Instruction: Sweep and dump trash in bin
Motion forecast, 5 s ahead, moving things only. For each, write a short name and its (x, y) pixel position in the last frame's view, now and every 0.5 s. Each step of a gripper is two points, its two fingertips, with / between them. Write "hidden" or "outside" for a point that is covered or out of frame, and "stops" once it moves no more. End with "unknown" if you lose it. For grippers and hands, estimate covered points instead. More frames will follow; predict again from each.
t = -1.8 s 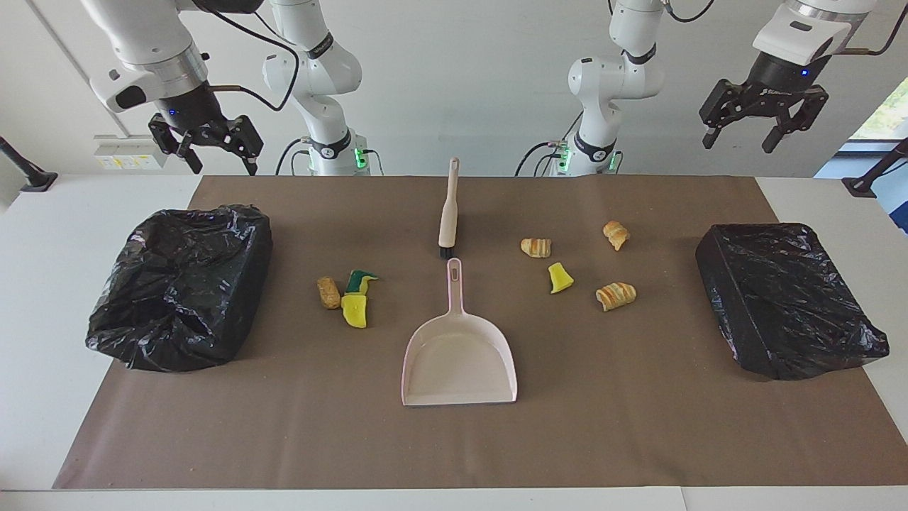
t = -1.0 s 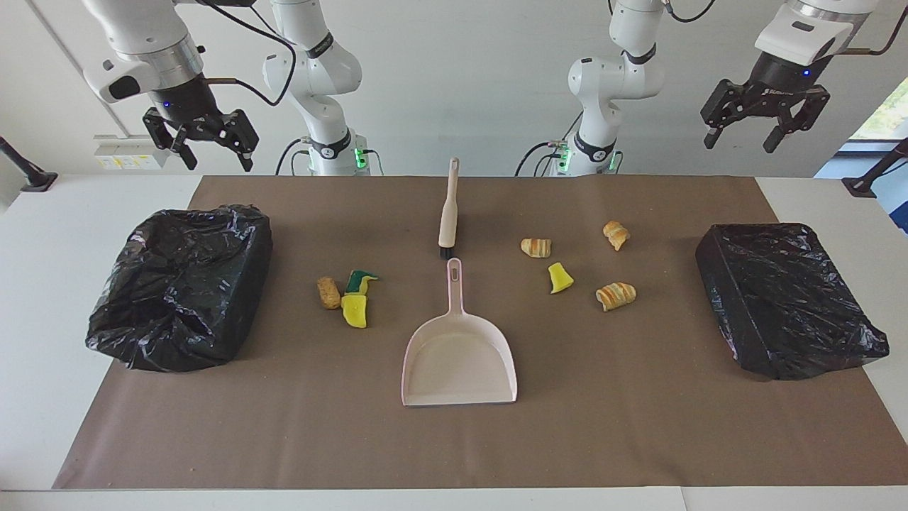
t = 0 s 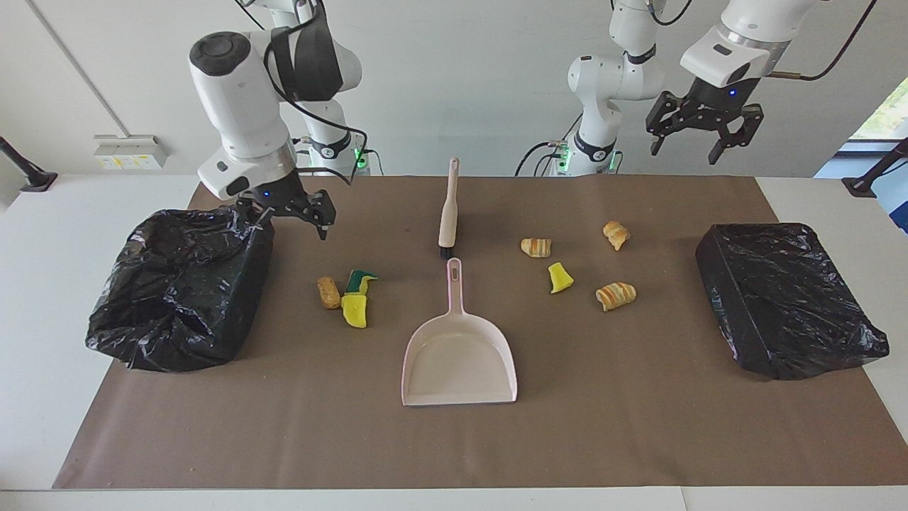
pink dustpan: (458, 352) (458, 352) (458, 352) (458, 352) (458, 352) (454, 351) (436, 335) (414, 280) (394, 280) (395, 267) (420, 259)
hand brush with beige handle: (448, 213) (448, 213) hidden hidden hidden hidden (448, 213) (448, 213) (452, 215) (488, 222) (569, 233)
robot's left gripper: (655, 153)/(708, 161) (564, 165)/(609, 174) (506, 170)/(545, 176) (475, 176)/(510, 181) (448, 181)/(481, 184) (446, 182)/(472, 185) (443, 180)/(467, 183) (443, 182)/(461, 185) (449, 184)/(457, 185) (478, 188)/(488, 187) (551, 195)/(561, 192)
robot's right gripper: (276, 238)/(324, 239) (363, 295)/(406, 298) (425, 304)/(466, 306) (433, 300)/(473, 302) (437, 295)/(472, 297) (444, 300)/(457, 299) (396, 281)/(410, 275) (358, 238)/(370, 228) (338, 249)/(347, 239) (338, 239)/(346, 229) (364, 235)/(370, 225)

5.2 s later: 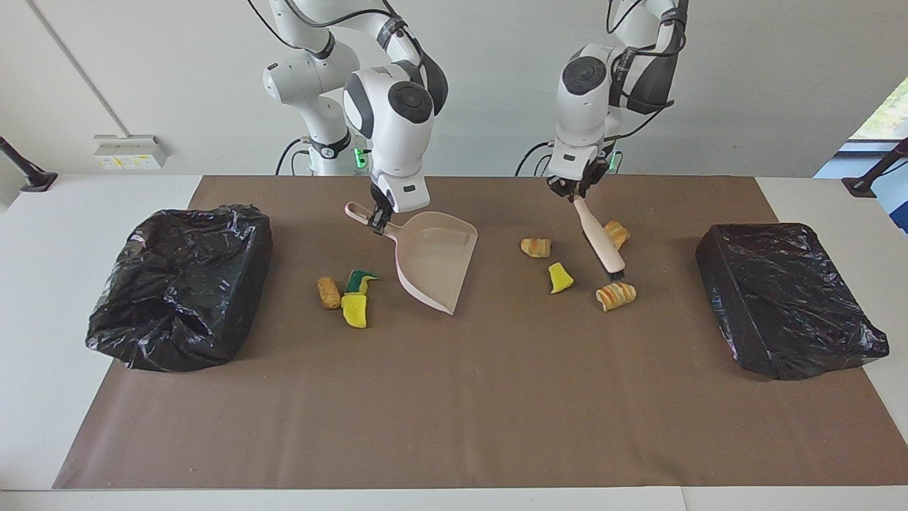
pink dustpan: (428, 257) (452, 260) (460, 258) (466, 257) stops
hand brush with beige handle: (597, 237) (633, 226) (641, 210) (614, 223) (570, 240) (526, 250) (495, 249) (510, 251) (598, 270) (668, 281) (630, 274)
small striped bread roll: (535, 247) (535, 247) (535, 247) (535, 247) (531, 246) (514, 243) stops
small croissant: (616, 234) (616, 234) (615, 234) (603, 243) (559, 257) (512, 265) (475, 260) stops
long striped croissant: (616, 295) (616, 295) (616, 295) (616, 295) (616, 295) (616, 295) (616, 295) (616, 295) (616, 295) (612, 295) (593, 293)
yellow sponge piece: (560, 278) (560, 278) (560, 278) (560, 278) (553, 280) (514, 288) (471, 281) stops
robot's left gripper: (571, 200)/(581, 197) (605, 194)/(614, 188) (608, 182)/(616, 176) (585, 199)/(592, 194) (547, 213)/(555, 210) (513, 214)/(522, 214) (491, 211)/(501, 213) (509, 210)/(519, 212) (591, 230)/(601, 230) (666, 239)/(677, 239) (635, 236)/(645, 237)
robot's right gripper: (379, 233)/(384, 223) (403, 241)/(407, 231) (412, 242)/(416, 231) (420, 242)/(423, 232) stops

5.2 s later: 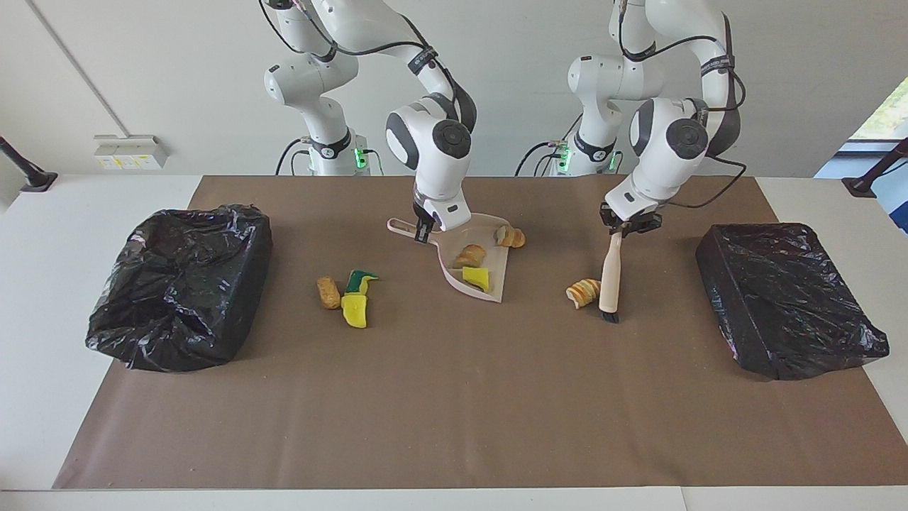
pink dustpan: (467, 254) (467, 254) (467, 254) (467, 254) (467, 254) (467, 254) (467, 254) (467, 254) (460, 254) (398, 261) (315, 269)
hand brush with beige handle: (611, 271) (556, 256) (516, 239) (515, 231) (538, 235) (539, 238) (539, 242) (539, 245) (539, 248) (524, 240) (487, 215)
small striped bread roll: (511, 237) (510, 236) (504, 234) (498, 233) (498, 233) (498, 233) (498, 233) (498, 233) (492, 234) (438, 241) (365, 250)
small croissant: (470, 257) (470, 257) (468, 256) (467, 254) (467, 254) (467, 254) (467, 254) (467, 254) (460, 255) (399, 261) (316, 268)
long striped croissant: (583, 292) (529, 283) (492, 273) (484, 271) (484, 271) (484, 271) (484, 271) (484, 271) (478, 273) (412, 283) (323, 292)
yellow sponge piece: (475, 278) (475, 278) (468, 275) (460, 271) (460, 271) (460, 271) (460, 271) (460, 271) (452, 273) (382, 281) (291, 286)
robot's left gripper: (611, 233)/(621, 235) (557, 219)/(567, 222) (509, 198)/(518, 200) (516, 187)/(526, 189) (532, 192)/(542, 193) (531, 196)/(541, 197) (529, 202)/(539, 202) (529, 204)/(539, 204) (528, 208)/(538, 207) (523, 207)/(533, 207) (474, 178)/(484, 178)
robot's right gripper: (420, 241)/(424, 231) (420, 241)/(424, 231) (420, 241)/(424, 231) (420, 241)/(424, 231) (420, 241)/(424, 231) (420, 241)/(424, 231) (420, 241)/(424, 231) (420, 241)/(424, 231) (419, 241)/(423, 231) (344, 238)/(350, 227) (260, 239)/(271, 228)

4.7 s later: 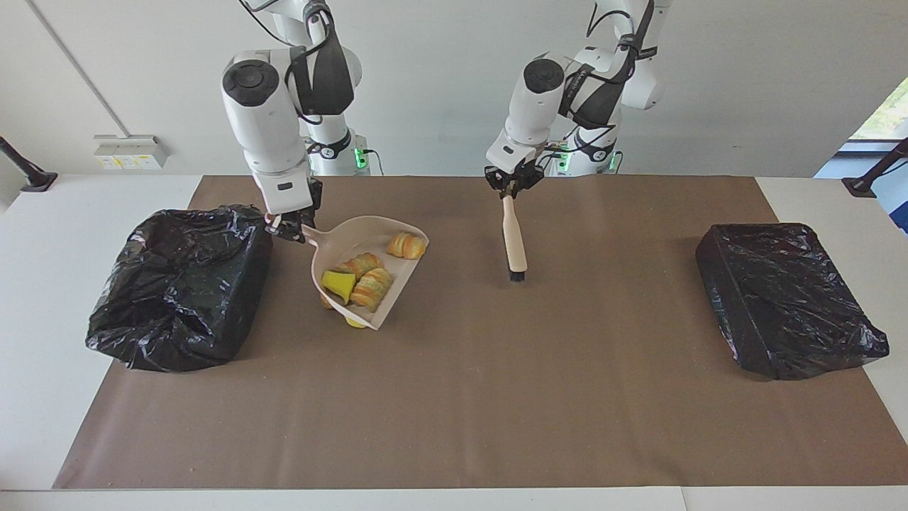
pink dustpan: (360, 265) (275, 266) (188, 252) (152, 245) (141, 245) (131, 233) (133, 214) (164, 211) (252, 236) (347, 290) (419, 344)
hand brush with beige handle: (514, 234) (476, 206) (469, 198) stops
small striped bread roll: (406, 246) (327, 248) (242, 235) (213, 228) (229, 229) (236, 230) (236, 230) (236, 230) hidden (236, 230) (236, 230)
small croissant: (362, 265) (277, 265) (193, 253) (169, 250) (196, 257) (209, 261) (205, 264) stops
long striped croissant: (372, 288) (283, 290) (202, 277) (188, 271) (214, 275) (225, 277) stops
yellow sponge piece: (339, 285) (249, 283) (167, 270) (152, 270) (186, 277) (203, 277) (194, 284) (189, 290) stops
robot's left gripper: (501, 197)/(511, 197) (464, 171)/(473, 171) (458, 166)/(467, 166) (459, 167)/(468, 166) (456, 167)/(472, 166) (456, 179)/(489, 179) (506, 203)/(546, 208) (594, 195)/(645, 203) (694, 155)/(750, 160) (727, 151)/(784, 155) (726, 157)/(784, 161)
robot's right gripper: (301, 240)/(310, 229) (219, 237)/(230, 226) (114, 220)/(125, 209) (81, 232)/(86, 219) (75, 241)/(75, 227) (57, 214)/(58, 199) (60, 182)/(62, 168) (80, 165)/(86, 152) (183, 185)/(195, 177) (321, 231)/(335, 226) (409, 293)/(424, 292)

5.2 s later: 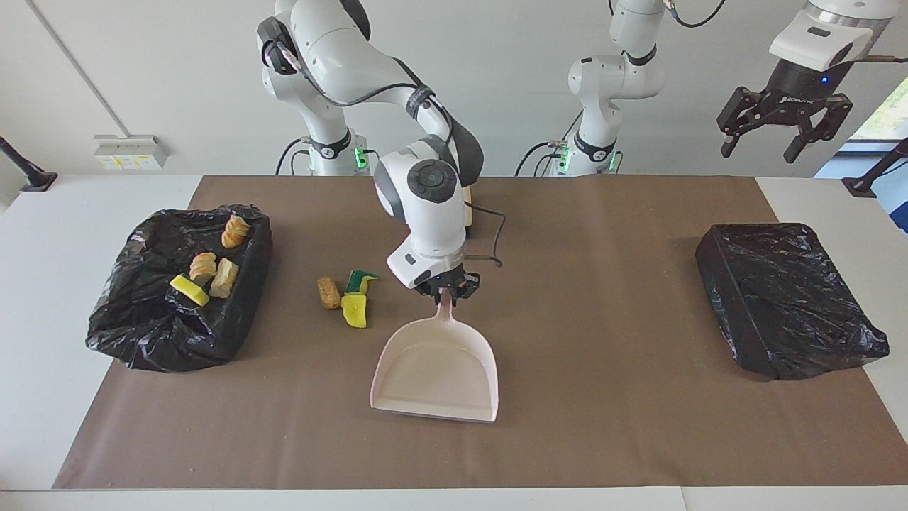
pink dustpan: (437, 362) (461, 361) (460, 359) (460, 359) (460, 359) (460, 359) (460, 359) (460, 359) (460, 359) (460, 360) (467, 363)
hand brush with beige handle: (463, 196) hidden hidden (463, 196) (463, 196) (463, 196) (462, 196) (461, 196) (454, 196) (405, 208) (336, 233)
robot's left gripper: (729, 154)/(787, 159) (728, 152)/(786, 157) (726, 150)/(785, 154) (723, 149)/(781, 154) (720, 150)/(778, 155) (664, 184)/(721, 194) (554, 252)/(602, 266) (473, 283)/(515, 293) (449, 300)/(488, 308) (463, 307)/(491, 313) (476, 313)/(490, 316)
robot's right gripper: (440, 302)/(454, 303) (465, 303)/(479, 305) (450, 282)/(483, 286) (441, 200)/(479, 201) (449, 160)/(481, 159) (443, 164)/(475, 164) (446, 166)/(475, 165) (456, 168)/(465, 168) (452, 163)/(460, 163) (407, 171)/(416, 171) (333, 196)/(343, 197)

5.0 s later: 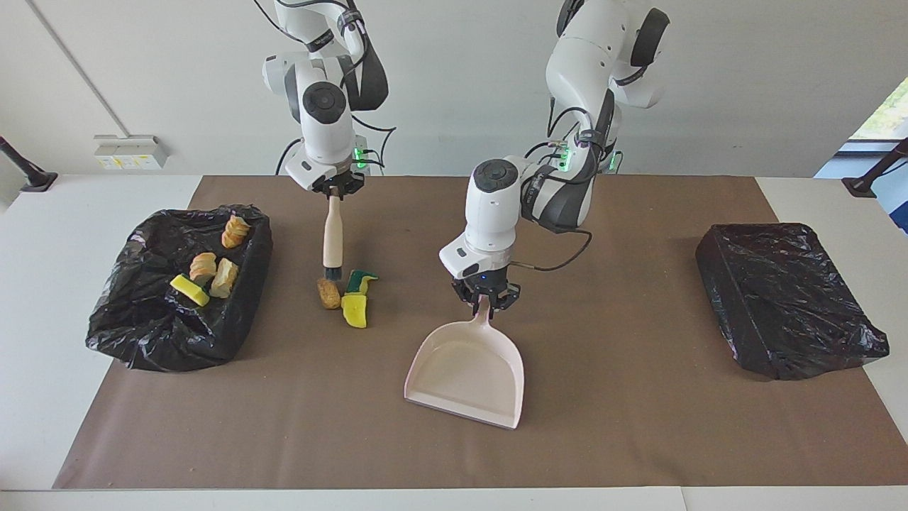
pink dustpan: (467, 363) (485, 339) (484, 318) (484, 313) (485, 307) (485, 305) (486, 305) (486, 306) (498, 300) (518, 287) (539, 274)
hand brush with beige handle: (333, 234) (308, 259) (324, 268) (331, 265) (339, 261) (377, 259) (410, 255) (401, 244) (401, 245) (407, 254) (414, 262)
brown oval bread piece: (329, 292) (330, 292) (341, 291) (349, 289) (358, 286) (396, 285) (441, 288) (467, 298) (484, 295) (493, 282) (503, 269)
green and yellow sponge: (360, 282) (361, 282) (362, 282) (371, 280) (380, 278) (409, 270) (443, 263) (457, 264) (465, 264) stops
yellow sponge piece: (355, 309) (355, 310) (361, 312) (366, 313) (371, 313) (385, 312) (397, 309) (397, 309) (404, 305) (415, 296) (427, 287)
robot's left gripper: (477, 313)/(490, 316) (513, 289)/(525, 296) (525, 285)/(531, 295) (526, 279)/(531, 289) (527, 278)/(531, 288) (527, 278)/(532, 289) (528, 279)/(533, 290) (528, 280)/(533, 291) (549, 278)/(554, 288) (573, 252)/(579, 262) (577, 246)/(583, 255)
robot's right gripper: (330, 197)/(341, 197) (300, 220)/(311, 221) (319, 227)/(330, 227) (338, 213)/(348, 213) (323, 214)/(333, 215) (380, 222)/(389, 222) (428, 217)/(437, 216) (418, 196)/(429, 194) (354, 227)/(365, 226) (362, 247)/(372, 245) (392, 226)/(402, 222)

